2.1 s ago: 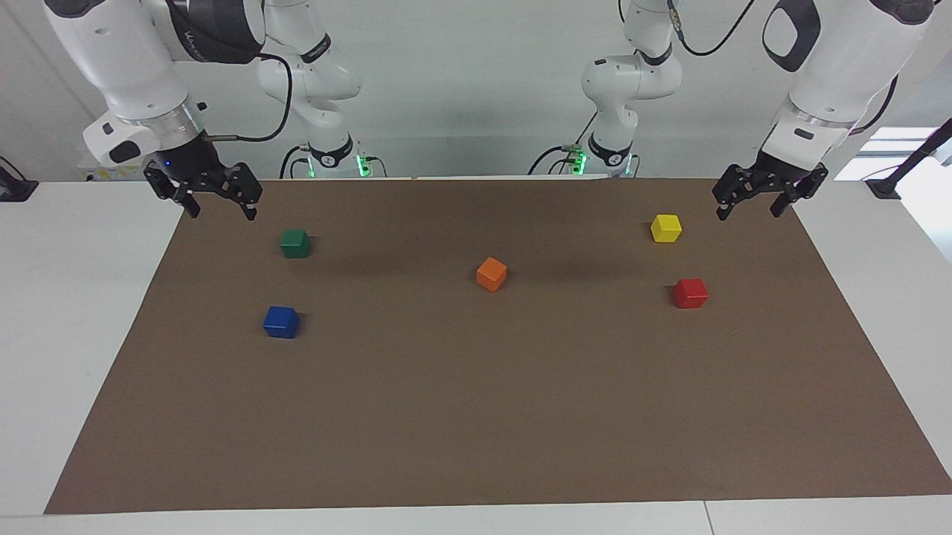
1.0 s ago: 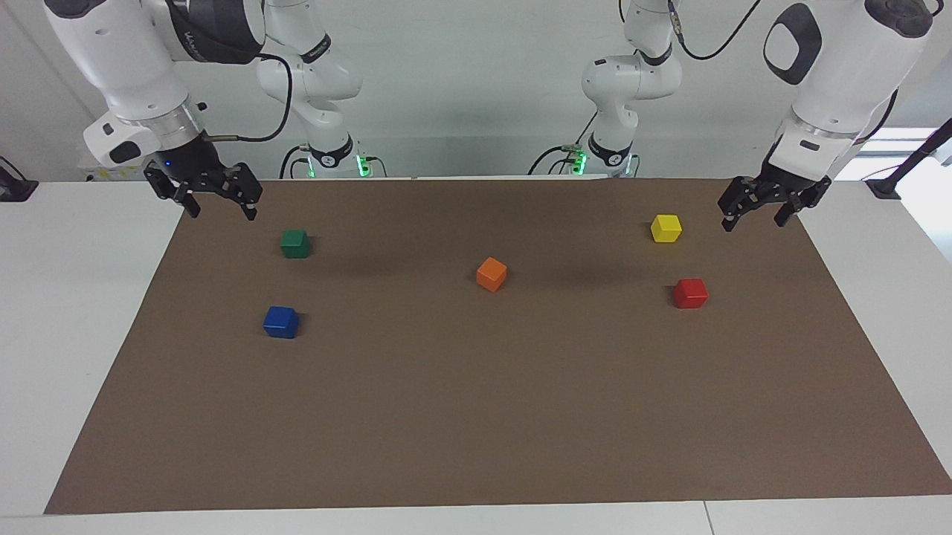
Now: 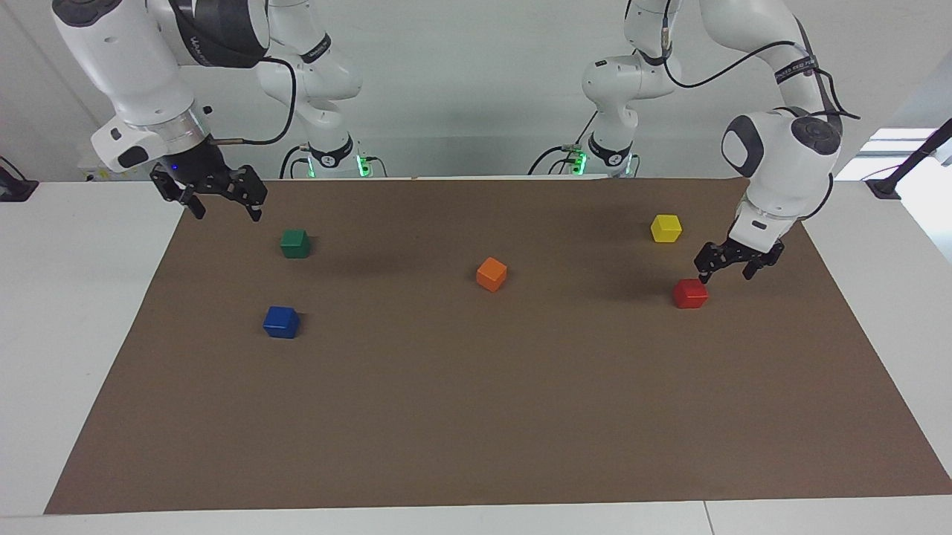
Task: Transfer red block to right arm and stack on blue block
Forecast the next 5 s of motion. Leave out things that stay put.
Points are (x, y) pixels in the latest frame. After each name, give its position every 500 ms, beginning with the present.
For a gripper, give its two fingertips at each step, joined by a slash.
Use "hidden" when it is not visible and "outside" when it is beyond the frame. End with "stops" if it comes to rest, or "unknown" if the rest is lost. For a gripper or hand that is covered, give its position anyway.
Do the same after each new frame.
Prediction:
red block: (690, 293) (690, 293) (690, 293) (690, 293) (693, 294) (674, 273) (636, 233) (599, 203) (531, 213) (490, 206) (473, 201)
robot's left gripper: (704, 282)/(744, 277) (688, 288)/(726, 283) (680, 292)/(716, 287) (676, 296)/(709, 291) (680, 297)/(700, 294) (665, 277)/(681, 271) (632, 239)/(640, 227) (596, 210)/(600, 193) (528, 226)/(526, 207) (496, 217)/(491, 198) (467, 210)/(459, 191)
robot's right gripper: (203, 214)/(255, 216) (220, 216)/(271, 216) (263, 217)/(307, 209) (299, 235)/(327, 216) (315, 237)/(338, 215) (332, 232)/(338, 199) (360, 239)/(349, 205) (391, 230)/(368, 199) (427, 217)/(402, 189) (441, 213)/(417, 188) (448, 218)/(426, 192)

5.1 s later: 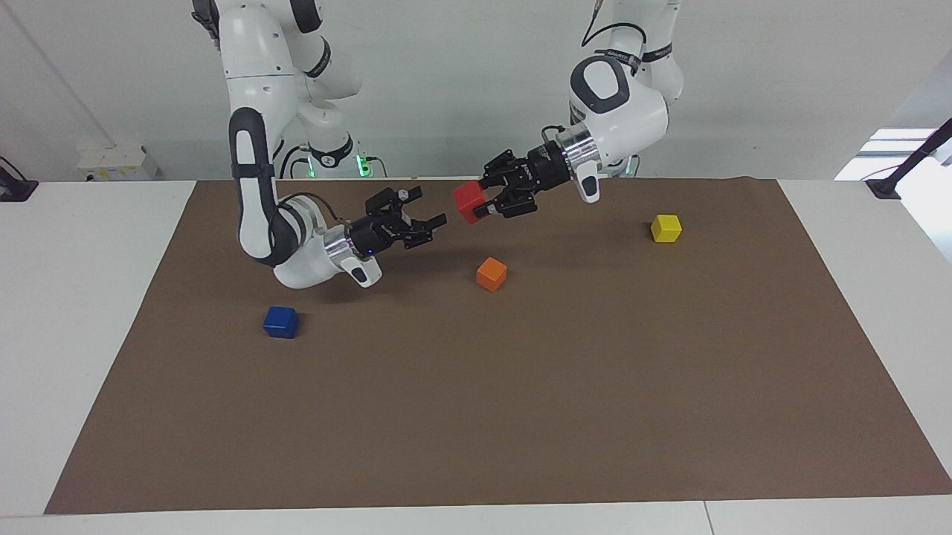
red block: (472, 201) (454, 199) (454, 200) (455, 202) (457, 204) (457, 208) (459, 215) (459, 230) (432, 246) (351, 239) (277, 243)
robot's left gripper: (464, 209)/(456, 190) (456, 209)/(449, 190) (456, 210)/(449, 191) (459, 213)/(452, 195) (460, 214)/(452, 195) (466, 217)/(453, 187) (484, 227)/(468, 196) (545, 227)/(530, 200) (618, 251)/(609, 227) (667, 274)/(692, 260) (684, 258)/(727, 250)
robot's right gripper: (450, 218)/(428, 193) (465, 217)/(445, 193) (468, 217)/(448, 193) (468, 212)/(456, 196) (468, 212)/(456, 197) (469, 216)/(458, 201) (469, 222)/(459, 206) (471, 239)/(466, 222) (441, 255)/(448, 240) (350, 249)/(367, 238) (250, 240)/(277, 240)

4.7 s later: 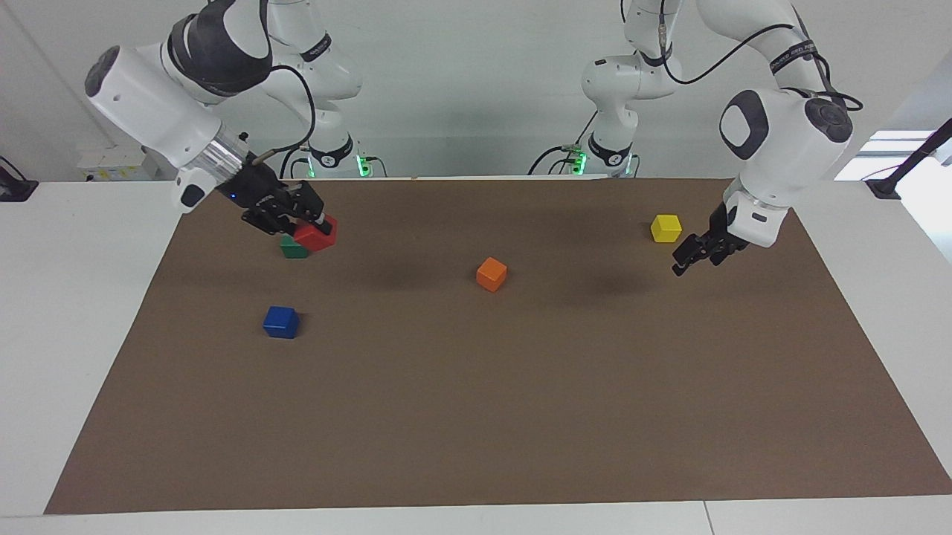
red block: (315, 232) (254, 249) (260, 289) (262, 297) (263, 304) (263, 309) (265, 313) stops
robot's left gripper: (679, 272)/(714, 263) (694, 240)/(739, 233) (699, 220)/(745, 214) (698, 208)/(745, 202) (698, 212)/(744, 206) (699, 211)/(747, 205) (704, 209)/(753, 204) (709, 212)/(757, 207) stops
robot's right gripper: (307, 239)/(328, 231) (240, 253)/(268, 254) (248, 292)/(275, 293) (246, 303)/(271, 306) (251, 308)/(275, 311) (251, 311)/(276, 314) (254, 317)/(278, 320) (257, 318)/(282, 320) (259, 317)/(283, 320) stops

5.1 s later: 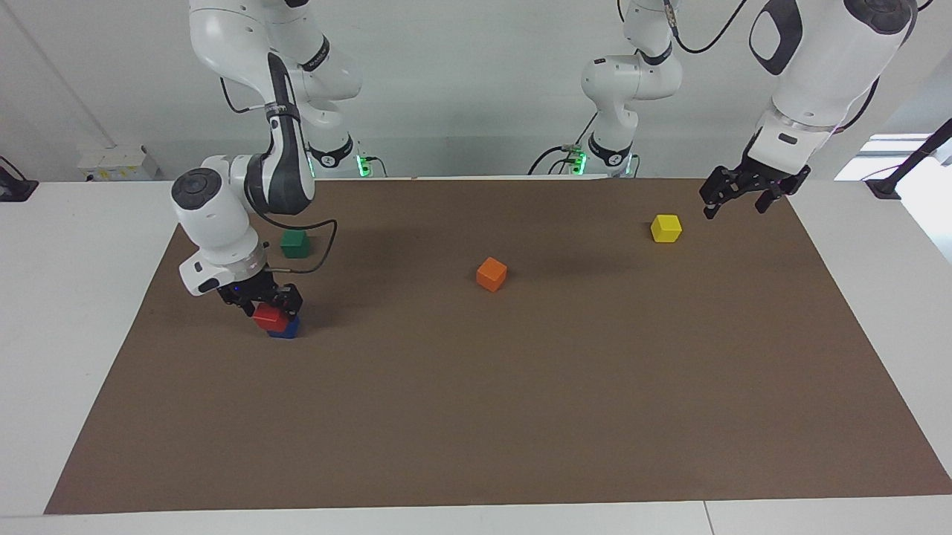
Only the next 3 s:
robot's right gripper: (252, 313)/(291, 317) (242, 303)/(285, 309) (227, 255)/(274, 261) (207, 211)/(260, 213) (192, 208)/(246, 207) (195, 208)/(249, 208) (198, 214)/(251, 214)

